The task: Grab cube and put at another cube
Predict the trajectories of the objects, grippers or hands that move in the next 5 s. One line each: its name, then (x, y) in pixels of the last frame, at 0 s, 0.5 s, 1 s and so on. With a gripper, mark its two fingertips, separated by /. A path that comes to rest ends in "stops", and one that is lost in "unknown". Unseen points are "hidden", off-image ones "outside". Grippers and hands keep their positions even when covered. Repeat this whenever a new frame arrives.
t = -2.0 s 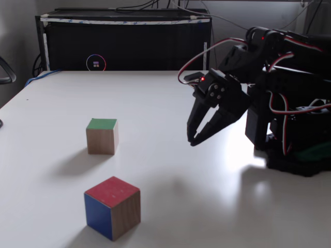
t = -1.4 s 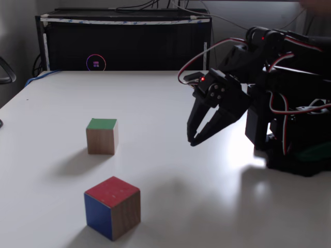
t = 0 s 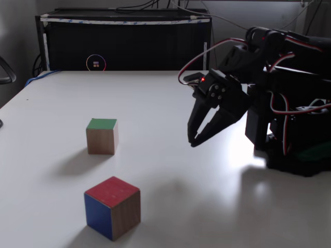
gripper: (193, 146)/(193, 146) (193, 146)/(193, 146) (193, 146)/(193, 146) (193, 146)/(193, 146) (193, 146)/(193, 146) (187, 131)/(187, 131) (156, 110)/(146, 104) (139, 106)/(111, 98) (129, 111)/(94, 103) (125, 117)/(89, 112) (121, 121)/(83, 118)

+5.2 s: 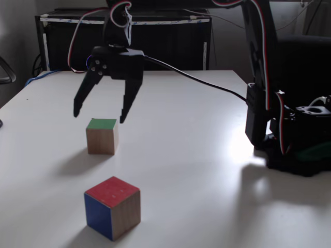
green-topped wooden cube: (102, 136) (102, 136) (101, 136) (99, 136) (97, 136) (92, 133) (91, 123) (94, 113) (128, 117) (117, 144) (112, 157)
gripper: (119, 123)/(80, 120) (117, 136)/(80, 136) (111, 138)/(79, 137) (110, 137)/(77, 137) (113, 138)/(80, 137) (106, 132)/(85, 130) (98, 127)/(76, 123) (110, 114)/(82, 110) (143, 119)/(108, 115) (137, 147)/(101, 147) (125, 154)/(90, 154)

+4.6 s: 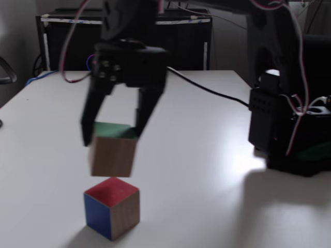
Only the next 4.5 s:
green-topped wooden cube: (113, 149) (112, 159) (113, 164) (112, 168) (111, 171) stops
gripper: (130, 148)/(95, 148) (126, 155)/(91, 156) (129, 161)/(94, 163) (129, 165)/(93, 168) (130, 165)/(85, 169) (152, 142)/(96, 143) (155, 101)/(120, 84) (168, 129)/(168, 129) (187, 142)/(187, 142) (192, 144)/(192, 144)

